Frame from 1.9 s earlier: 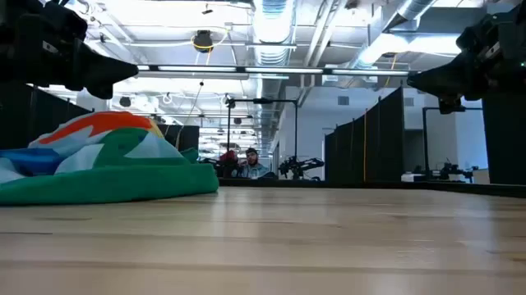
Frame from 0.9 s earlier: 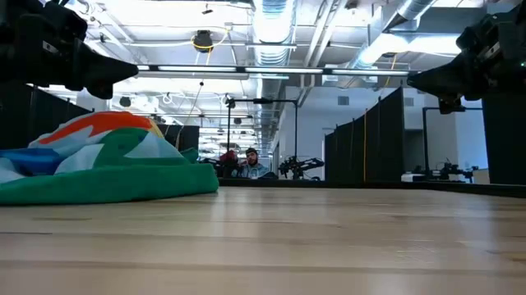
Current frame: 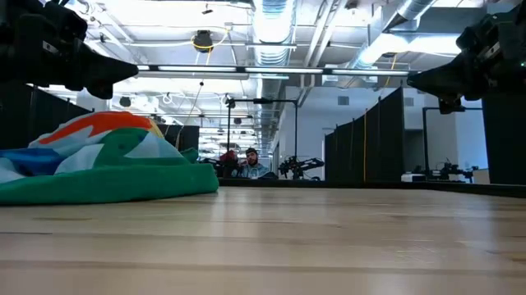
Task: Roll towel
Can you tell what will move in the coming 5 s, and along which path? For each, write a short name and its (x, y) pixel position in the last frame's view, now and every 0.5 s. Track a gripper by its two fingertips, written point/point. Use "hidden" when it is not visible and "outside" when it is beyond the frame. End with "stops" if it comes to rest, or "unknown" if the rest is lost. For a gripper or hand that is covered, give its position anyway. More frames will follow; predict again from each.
colorful printed towel: (86, 164) (86, 164) (86, 164) (86, 164) (86, 164) (86, 164) (86, 164) (86, 167) (174, 170) (228, 159) (245, 152)
left gripper: (138, 70)/(136, 69) (138, 70)/(136, 69) (139, 42)/(136, 38) (131, 13)/(127, 9) (165, 75)/(162, 73) (145, 113)/(143, 111) (134, 121)/(123, 114) (144, 156)/(125, 147) (243, 144)/(232, 141) (284, 67)/(277, 67) (275, 16)/(270, 18)
right gripper: (407, 82)/(408, 79) (407, 82)/(408, 79) (407, 82)/(408, 79) (407, 82)/(408, 79) (407, 82)/(408, 79) (407, 82)/(408, 79) (407, 82)/(408, 79) (407, 82)/(408, 79) (407, 83)/(409, 80) (408, 60)/(410, 56) (384, 95)/(391, 94)

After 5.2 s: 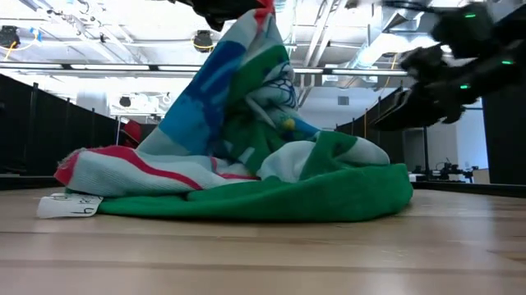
colorful printed towel: (245, 152) (238, 152) (247, 149) (259, 139) (243, 166) (196, 157) (191, 155) (275, 162) (238, 160) (239, 168) (245, 172)
left gripper: (265, 7)/(260, 8) (238, 20)/(233, 21) (199, 37)/(194, 37) (167, 34)/(161, 36) (158, 99)/(153, 100) (181, 57)/(176, 57) (185, 56)/(180, 57) (159, 73)/(155, 74) (169, 72)/(164, 74) (158, 87)/(154, 88) (144, 104)/(138, 105)
right gripper: (368, 126)/(378, 128) (362, 170)/(374, 170) (362, 109)/(367, 109) (396, 78)/(400, 79) (399, 152)/(404, 152) (367, 117)/(371, 118) (348, 184)/(362, 188) (444, 171)/(450, 170) (413, 151)/(420, 152) (407, 136)/(411, 135) (371, 143)/(378, 144)

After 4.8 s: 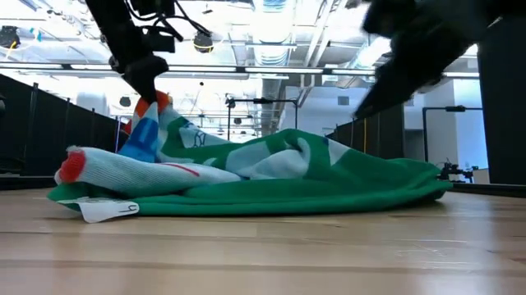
colorful printed towel: (242, 171) (249, 173) (264, 170) (249, 181) (286, 185) (286, 185) (281, 189) (277, 195) (278, 194) (284, 188) (288, 187)
left gripper: (155, 102)/(150, 103) (126, 106)/(120, 107) (119, 109)/(114, 109) (118, 108)/(112, 108) (83, 107)/(77, 107) (111, 102)/(105, 100) (119, 88)/(113, 85) (118, 71)/(112, 68) outside outside outside
right gripper: (353, 117)/(359, 119) (397, 182)/(407, 182) (383, 118)/(392, 118) (373, 165)/(386, 165) (437, 134)/(444, 131) (378, 129)/(388, 133) (388, 158)/(400, 161) (425, 191)/(437, 192) outside outside outside

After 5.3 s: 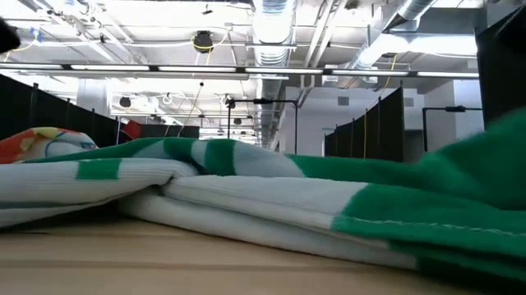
colorful printed towel: (288, 197) (288, 197) (263, 197) (263, 202) (263, 207) (263, 211) (263, 188) (263, 164) (263, 183) (263, 213) (271, 203)
left gripper: outside outside outside outside outside (191, 125)/(187, 123) outside outside outside (72, 179)/(59, 174) (196, 175)/(182, 170)
right gripper: outside outside outside outside outside outside outside outside outside (433, 203)/(442, 199) (467, 188)/(478, 187)

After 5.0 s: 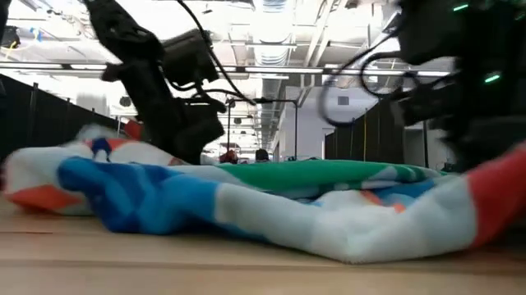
colorful printed towel: (271, 203) (263, 209) (263, 212) (263, 215) stops
left gripper: (196, 175)/(182, 170) (115, 184)/(103, 179) (79, 181)/(67, 175) (42, 178)/(31, 170) (42, 178)/(32, 171) (73, 182)/(62, 177) (68, 183)/(57, 178) (56, 183)/(45, 177) (62, 183)/(51, 177) (94, 150)/(56, 138) (127, 126)/(68, 108)
right gripper: (467, 188)/(478, 187) outside outside outside outside (502, 192)/(513, 191) (488, 188)/(499, 188) (423, 184)/(436, 184) (392, 170)/(399, 168) (391, 131)/(397, 129) (387, 109)/(393, 107)

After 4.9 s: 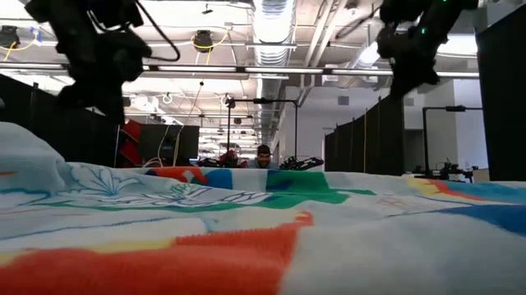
colorful printed towel: (263, 217) (263, 217) (263, 217) (263, 217) (263, 217) (263, 218) (264, 217) (266, 214) stops
left gripper: (120, 125)/(59, 107) (154, 132)/(104, 113) (154, 171)/(141, 161) (151, 174)/(142, 167) (137, 173)/(131, 167) (125, 173)/(121, 169) (138, 166)/(135, 163) (153, 158)/(150, 156) (160, 153)/(158, 152) (176, 160)/(173, 157) (169, 180)/(162, 176)
right gripper: (390, 100)/(395, 98) (372, 145)/(385, 141) (376, 175)/(393, 174) (378, 179)/(395, 178) (380, 179)/(395, 179) (384, 179)/(393, 179) (387, 172)/(392, 172) (389, 162)/(393, 162) (390, 154)/(394, 154) (392, 175)/(396, 175) (390, 175)/(394, 175)

